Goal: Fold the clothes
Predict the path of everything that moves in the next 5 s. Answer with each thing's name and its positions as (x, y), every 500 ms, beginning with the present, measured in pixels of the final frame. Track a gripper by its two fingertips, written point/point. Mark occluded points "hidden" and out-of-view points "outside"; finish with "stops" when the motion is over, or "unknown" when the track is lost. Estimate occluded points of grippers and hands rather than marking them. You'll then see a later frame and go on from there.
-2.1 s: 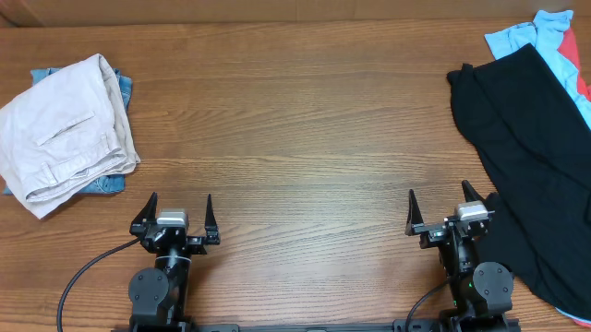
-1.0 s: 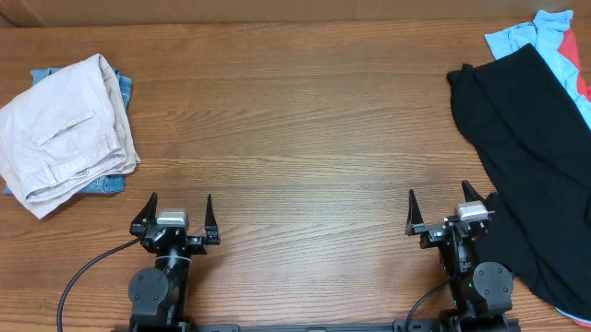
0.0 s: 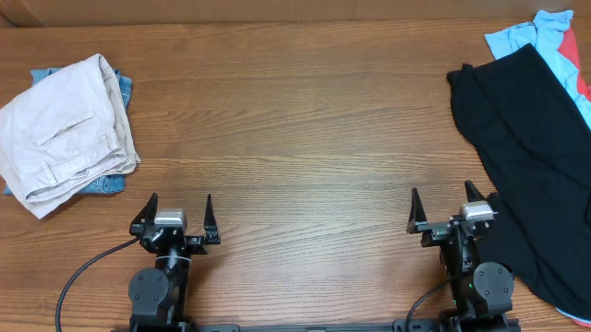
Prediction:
black t-shirt: (536, 172) (536, 172) (536, 172) (536, 172) (536, 172) (536, 172) (536, 172) (536, 172) (517, 159) (457, 134) (355, 135)
robot's left gripper: (158, 195)/(208, 195) (147, 192)/(200, 190) (145, 160)/(199, 157) (148, 159)/(201, 157) stops
robot's right gripper: (416, 189)/(466, 183) (444, 161)/(499, 165) (440, 101)/(494, 106) outside (583, 186)/outside (589, 192)/outside outside outside outside (367, 122)/(367, 122) (256, 89)/(275, 79)

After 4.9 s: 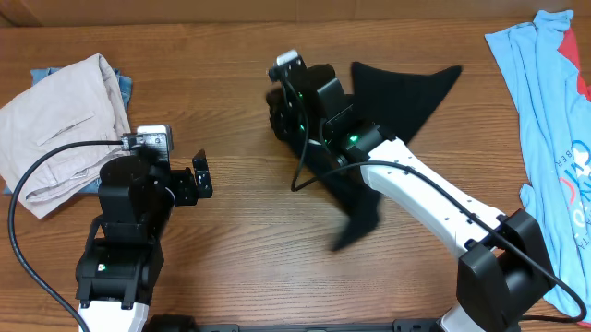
black t-shirt: (362, 134) (329, 138) (327, 138) (326, 138) (326, 138) (316, 132) (231, 153) (231, 153) (231, 153) (255, 156) (287, 160)
robot's left gripper: (148, 155)/(201, 153) (158, 152)/(210, 151) (251, 179)/(292, 189) (289, 189)/(316, 194) (317, 194)/(318, 194) (250, 160)/(250, 160) (150, 158)/(151, 158) (151, 155)/(151, 155) (151, 155)/(151, 155) (144, 143)/(144, 143) (124, 139)/(124, 138)
robot's right gripper: (271, 99)/(273, 98) (312, 115)/(351, 104) (396, 115)/(440, 117) (414, 115)/(458, 122) (413, 115)/(457, 123) (413, 118)/(457, 126) (400, 123)/(441, 131) (346, 182)/(384, 181) (339, 197)/(356, 195) (363, 195)/(363, 195) (428, 107)/(431, 107)

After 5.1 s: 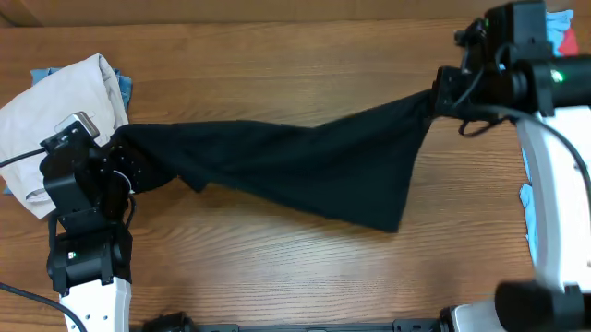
black t-shirt: (294, 160) (264, 164) (264, 164) (264, 164) (259, 161) (245, 145) (275, 133) (267, 136) (262, 71) (269, 31) (300, 86)
robot's left gripper: (124, 140)/(125, 140) (126, 144)/(127, 143) (128, 147)/(130, 146) (129, 147)/(130, 146) (131, 148)/(131, 147) (100, 111)/(100, 111) (49, 80)/(49, 80) (51, 67)/(52, 67) outside outside (192, 143)/(192, 143)
robot's right gripper: (425, 99)/(437, 101) (403, 150)/(429, 154) (351, 211)/(375, 211) (343, 222)/(360, 221) (360, 221)/(360, 221) (440, 92)/(440, 92) (517, 60)/(517, 60) (521, 49)/(521, 49) outside outside (460, 128)/(461, 128)

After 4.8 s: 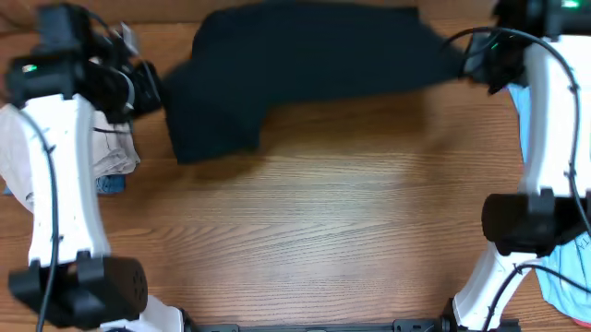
black t-shirt: (297, 66) (305, 116) (297, 136) (295, 140) (286, 20) (268, 51) (300, 78) (295, 97) hidden (319, 76) (319, 107)
robot's left gripper: (169, 102)/(169, 102) (199, 193)/(199, 193) (166, 218)/(166, 218) (160, 210)/(160, 210) outside (112, 34)/(112, 34) outside outside outside (210, 118)/(211, 117) (199, 177)/(199, 177)
robot's right gripper: (474, 85)/(474, 85) (452, 168)/(452, 168) (462, 208)/(462, 208) (465, 199)/(465, 199) outside (557, 16)/(557, 16) outside outside outside (480, 130)/(480, 130) (467, 172)/(467, 172)

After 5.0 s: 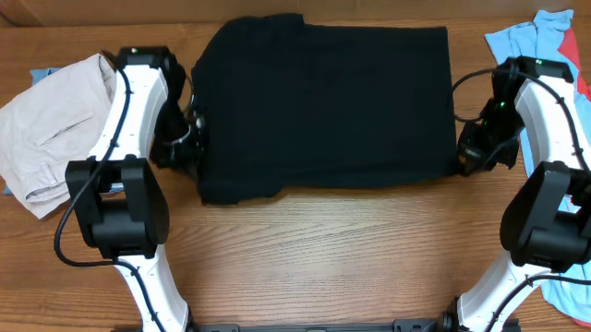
black t-shirt: (319, 107) (308, 127) (300, 139) (299, 140) (298, 138) (297, 137) (297, 137) (297, 137) (297, 138) (294, 141) (295, 151)
robot's left gripper: (199, 177)/(199, 177) (169, 213)/(169, 213) (162, 217)/(163, 217) (167, 187)/(167, 187) (173, 173)/(173, 173) (179, 159)/(179, 159) (183, 162)/(183, 161) (171, 163)/(200, 150) (172, 191)/(201, 177) (176, 212)/(202, 199) (159, 227)/(186, 215)
robot's right gripper: (467, 172)/(467, 172) (454, 214)/(454, 214) (478, 214)/(478, 215) (478, 197)/(479, 197) (461, 179)/(461, 179) (457, 158)/(457, 159) (452, 161)/(452, 161) (440, 150)/(454, 157) (435, 170)/(452, 178) (436, 193)/(439, 194) (444, 221)/(444, 221)

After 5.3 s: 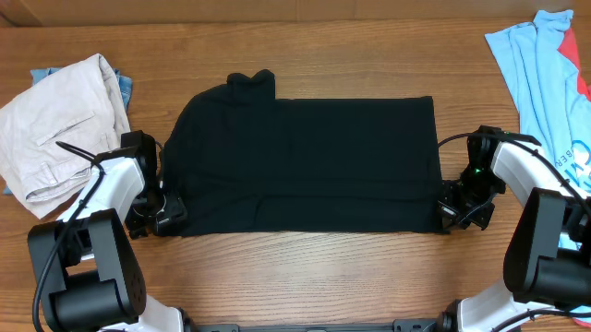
robot's left gripper: (148, 235)/(177, 223) (145, 234)/(176, 222) (145, 235)/(176, 222) (145, 235)/(176, 222) (145, 235)/(176, 222) (146, 234)/(177, 220) (146, 234)/(177, 220) (148, 233)/(179, 219) (149, 233)/(180, 219) (160, 237)/(172, 231) (129, 153)/(165, 136)
robot's right gripper: (445, 229)/(445, 229) (446, 199)/(455, 204) (446, 192)/(456, 198) (445, 198)/(448, 200) (439, 167)/(439, 167) (431, 158)/(443, 166) (436, 200)/(450, 208) (442, 216)/(442, 217) (454, 233)/(456, 234) (454, 238)/(459, 241) (467, 156)/(488, 170)

